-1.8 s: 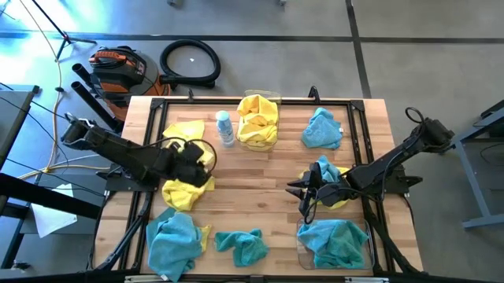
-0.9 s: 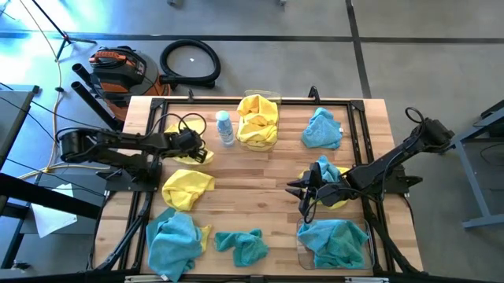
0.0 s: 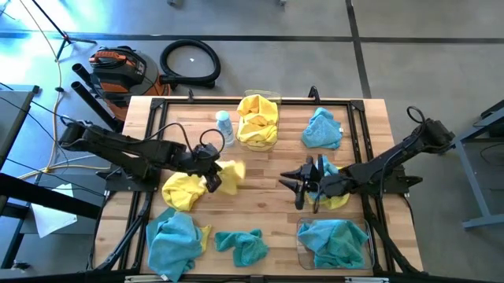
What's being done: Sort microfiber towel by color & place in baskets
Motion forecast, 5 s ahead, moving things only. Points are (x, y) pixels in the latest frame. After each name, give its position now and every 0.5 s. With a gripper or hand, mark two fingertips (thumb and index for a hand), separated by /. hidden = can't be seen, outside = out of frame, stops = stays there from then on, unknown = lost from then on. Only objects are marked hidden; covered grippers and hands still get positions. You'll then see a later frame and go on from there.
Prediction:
yellow microfiber towel: (228, 175) (255, 187) (263, 182) (263, 181) (261, 178) (267, 151) (271, 132) (261, 121) (262, 128) stops
robot's left gripper: (223, 170)/(223, 170) (251, 183)/(251, 183) (259, 174)/(259, 174) (258, 171)/(259, 177) (224, 167)/(227, 173) (208, 186)/(210, 191) stops
robot's right gripper: (278, 180)/(280, 175) (261, 183)/(263, 170) (259, 185)/(261, 173) (261, 179)/(261, 179) (266, 177)/(266, 176) (272, 150)/(272, 150) (267, 118)/(267, 118) (252, 114)/(252, 114) (256, 130)/(256, 130) (250, 129)/(253, 124) (256, 119)/(259, 114)

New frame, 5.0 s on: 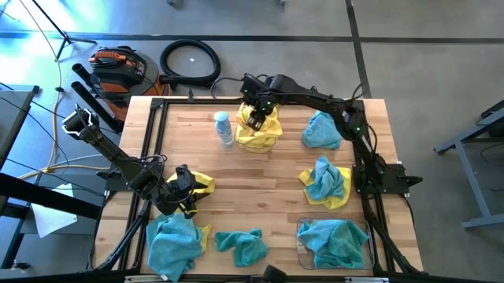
robot's left gripper: (208, 188)/(209, 194) (207, 189)/(209, 195) (207, 188)/(209, 194) (207, 189)/(209, 195) (208, 189)/(209, 194) (211, 188)/(213, 194) (213, 188)/(215, 193) (212, 191)/(215, 196) (204, 223)/(205, 227) (187, 239)/(188, 242) (186, 238)/(187, 241)
robot's right gripper: (256, 119)/(259, 114) (264, 133)/(266, 130) (262, 134)/(263, 131) (259, 119)/(261, 116) (283, 144)/(286, 141) (294, 181)/(295, 177) (291, 196)/(292, 191) (289, 199)/(291, 195) stops

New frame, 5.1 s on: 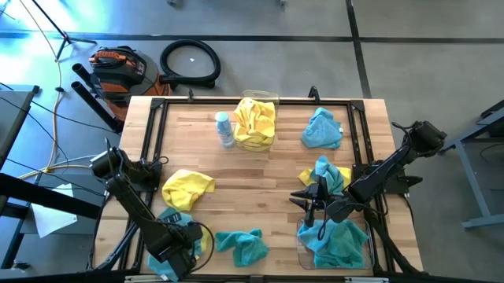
blue microfiber towel: (175, 244) (175, 244) (175, 244) (175, 244) (176, 243) (192, 227) (208, 211) (225, 202) (242, 199) (259, 195) (302, 214)
robot's left gripper: (186, 239)/(186, 241) (192, 227)/(192, 227) (206, 213)/(206, 213) (195, 227)/(196, 234) (189, 225)/(190, 234) (197, 202)/(197, 202) (212, 192)/(212, 192) (221, 193)/(221, 193) (215, 187)/(216, 192) (204, 184)/(206, 191) (206, 186)/(208, 192)
robot's right gripper: (289, 200)/(290, 195) (287, 194)/(288, 190) (278, 192)/(278, 185) (278, 194)/(279, 186) (278, 194)/(279, 186) (260, 200)/(261, 191) (223, 194)/(225, 179) (217, 198)/(218, 186) (232, 195)/(232, 194) (260, 193)/(260, 193) (311, 206)/(311, 206)

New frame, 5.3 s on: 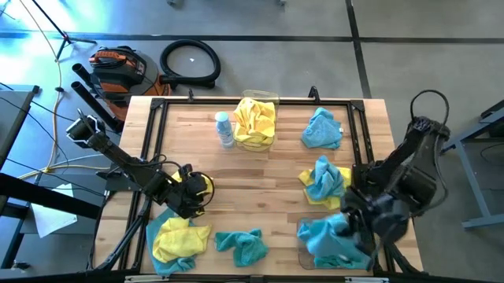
robot's right gripper: (339, 233)/(339, 233) (325, 231)/(325, 231) (310, 246)/(310, 246) (307, 243)/(307, 243) (305, 244)/(305, 243) (308, 248)/(310, 241) (323, 241)/(326, 233) (332, 246)/(333, 245) (330, 247)/(330, 247) (331, 237)/(331, 237) (333, 250)/(333, 250)

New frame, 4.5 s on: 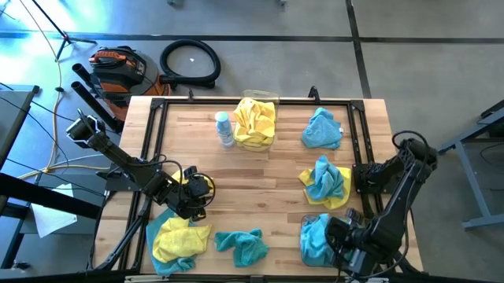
robot's left gripper: (212, 190)/(214, 196) (212, 190)/(214, 197) (212, 190)/(214, 197) (212, 191)/(214, 198) (213, 191)/(214, 198) (213, 191)/(214, 198) (213, 191)/(214, 198) (215, 183)/(216, 190) (221, 165)/(222, 172) (225, 152)/(227, 160) (210, 150)/(211, 157)
robot's right gripper: (331, 237)/(331, 237) (333, 250)/(333, 250) (327, 253)/(327, 253) (331, 256)/(334, 251) (323, 243)/(326, 239) (324, 244)/(327, 241) (326, 234)/(328, 230) (325, 205)/(327, 201) (312, 183)/(315, 179) (286, 185)/(289, 182) (282, 160)/(285, 157)

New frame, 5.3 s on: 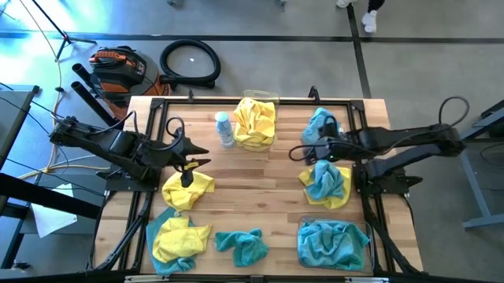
blue microfiber towel: (325, 180) (325, 180) (325, 181) (325, 182) (327, 178) (332, 204) (342, 248) (340, 241) (340, 234) (344, 228) (348, 230)
hand on the left: outside outside outside outside outside outside (396, 50)/(385, 64) (436, 93)/(425, 106) (473, 138)/(462, 150) (495, 190)/(487, 202) outside
hand on the right: outside outside outside outside (414, 7)/(417, 9) (430, 38)/(432, 42) (438, 55)/(439, 60) outside outside outside outside
robot's right gripper: (308, 149)/(312, 147) (319, 157)/(329, 155) (322, 171)/(333, 170) (323, 182)/(330, 182) (331, 175)/(331, 175) (339, 204)/(339, 204) (354, 244)/(354, 244) (356, 251)/(356, 251) (344, 221)/(344, 221) (348, 211)/(348, 211) (354, 247)/(354, 247)

